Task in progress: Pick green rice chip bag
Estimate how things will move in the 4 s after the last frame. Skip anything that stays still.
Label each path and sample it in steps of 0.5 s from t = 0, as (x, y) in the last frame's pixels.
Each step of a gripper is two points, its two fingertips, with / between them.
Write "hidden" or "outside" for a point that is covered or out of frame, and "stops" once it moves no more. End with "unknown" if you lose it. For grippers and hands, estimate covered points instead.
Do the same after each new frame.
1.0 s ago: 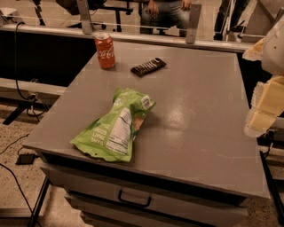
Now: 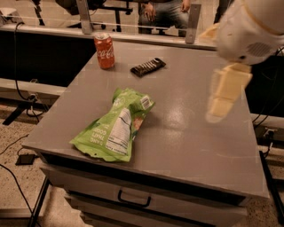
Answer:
robot gripper: (200, 37)/(212, 121) (153, 51)/(178, 129) (105, 65)/(144, 137) (106, 76)/(149, 139) (111, 97)/(161, 141) (113, 101)/(150, 137) (119, 112)/(139, 134) (125, 118)/(136, 129) (125, 116)/(134, 123)

